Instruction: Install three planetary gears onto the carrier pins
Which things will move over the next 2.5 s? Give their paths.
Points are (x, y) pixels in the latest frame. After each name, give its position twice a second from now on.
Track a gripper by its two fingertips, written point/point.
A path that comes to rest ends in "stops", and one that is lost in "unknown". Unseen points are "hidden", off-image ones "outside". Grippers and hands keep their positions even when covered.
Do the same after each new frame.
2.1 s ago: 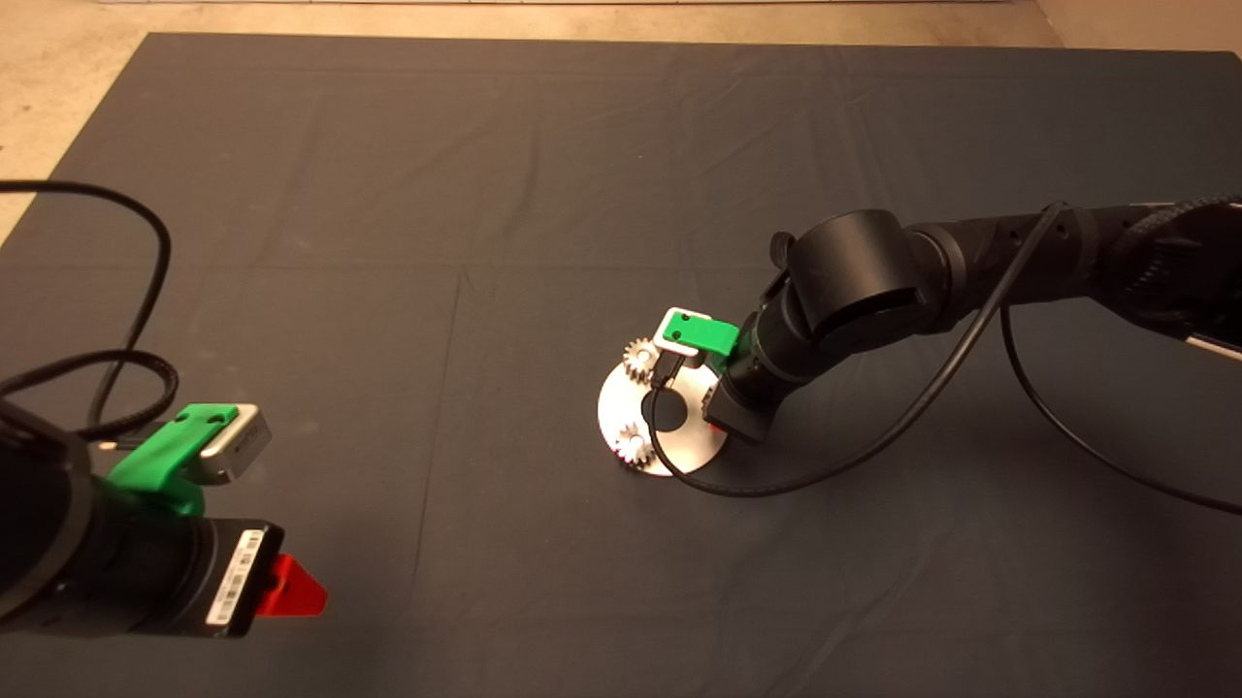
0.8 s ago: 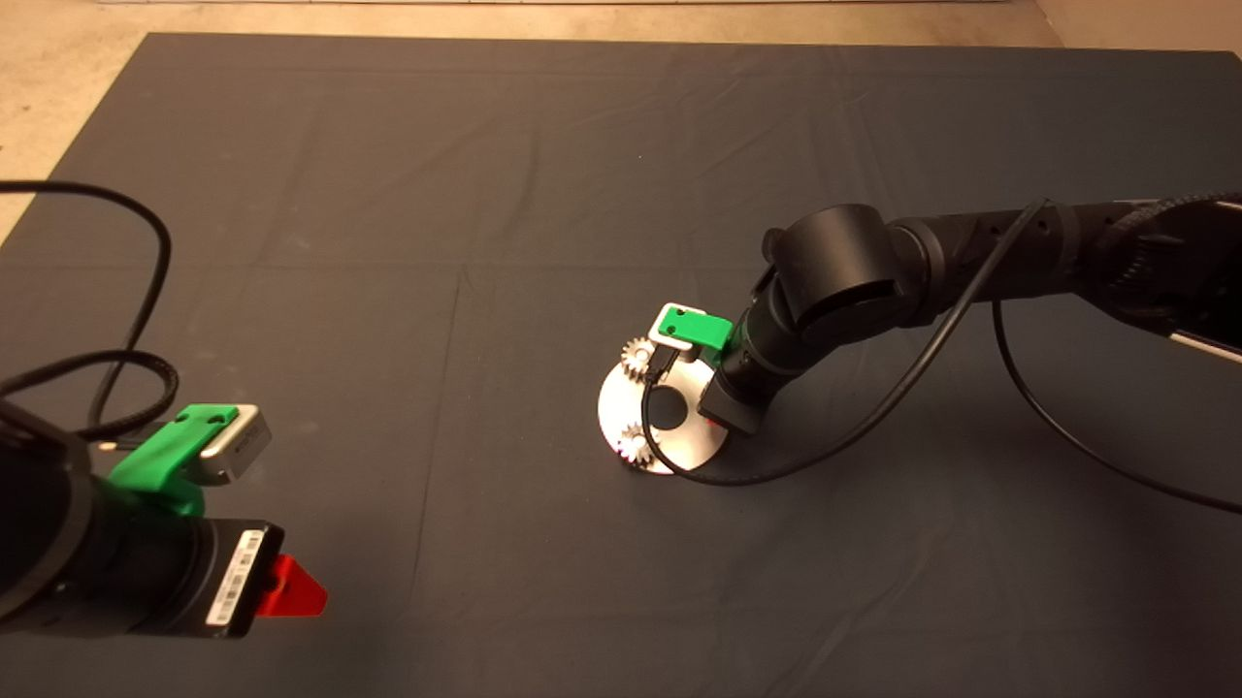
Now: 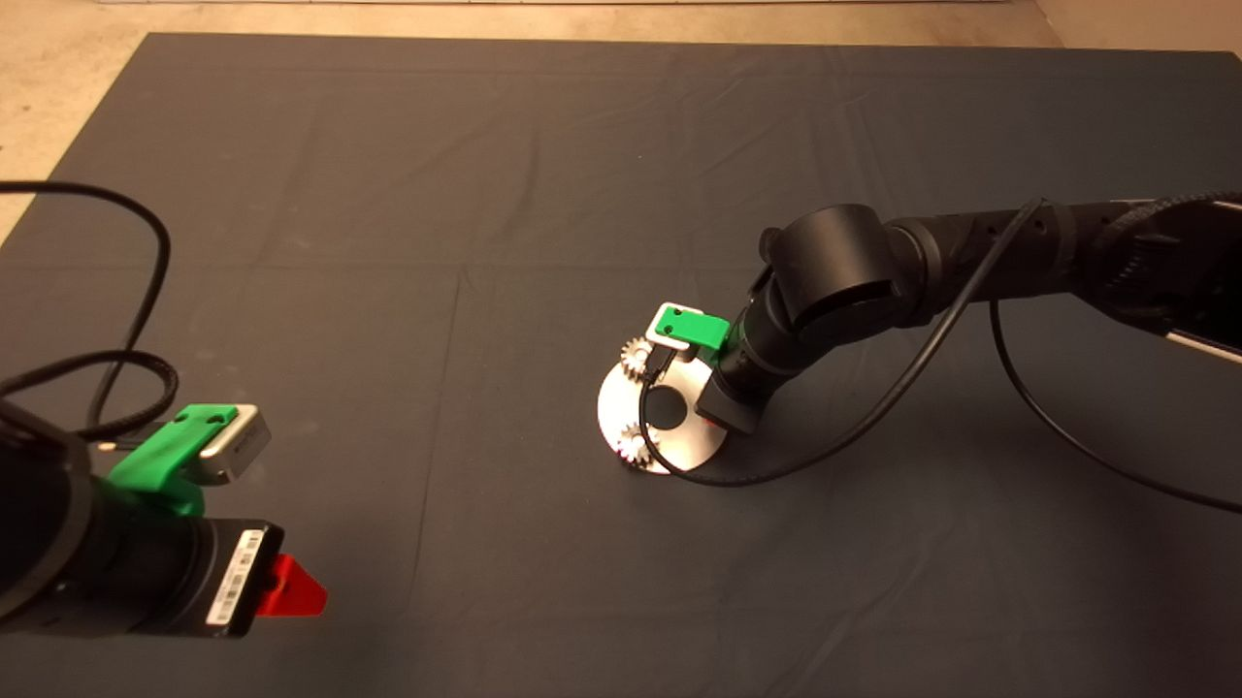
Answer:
robot's left gripper: (192, 609)/(306, 606) (192, 609)/(306, 606) (188, 609)/(309, 606) (185, 608)/(321, 606) (194, 603)/(334, 609) (197, 602)/(335, 610)
robot's right gripper: (708, 414)/(723, 383) (704, 417)/(723, 379) (743, 363)/(771, 317) (938, 437)/(989, 398) (1106, 583)/(1181, 546) (1117, 612)/(1207, 568)

